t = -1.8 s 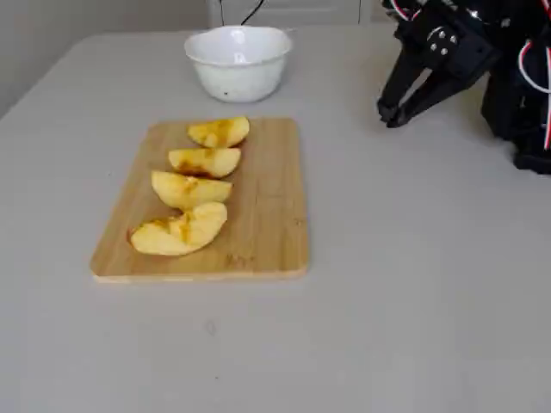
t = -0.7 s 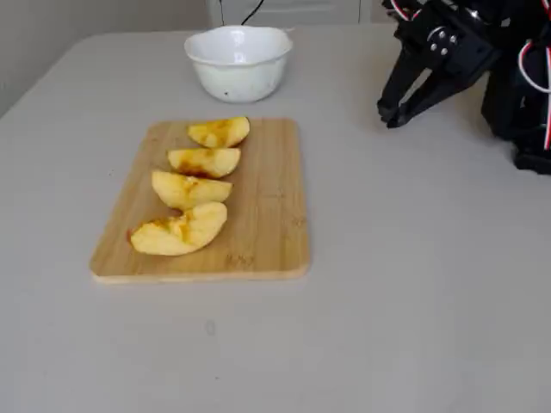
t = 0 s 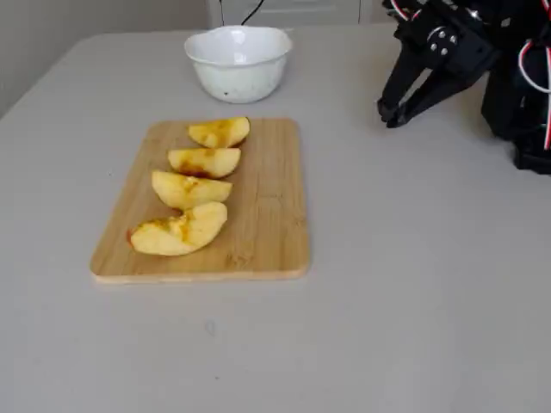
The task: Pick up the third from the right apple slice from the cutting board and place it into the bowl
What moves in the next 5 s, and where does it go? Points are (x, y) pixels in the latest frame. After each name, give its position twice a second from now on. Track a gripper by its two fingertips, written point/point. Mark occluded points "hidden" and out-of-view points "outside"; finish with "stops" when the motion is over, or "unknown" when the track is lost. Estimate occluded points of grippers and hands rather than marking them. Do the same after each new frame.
apple slice: (191, 189) (191, 189) (191, 189) (191, 189) (191, 189) (192, 189) (194, 189) (205, 188) (170, 12) hidden (239, 73)
black robot gripper: (384, 119)/(391, 126) (377, 118)/(383, 124) (346, 65)/(359, 71) (221, 110)/(269, 105) (158, 166)/(218, 149) (161, 185)/(212, 165) (165, 205)/(207, 181) (187, 203)/(215, 182) (150, 16)/(189, 16) (171, 8)/(224, 20) outside

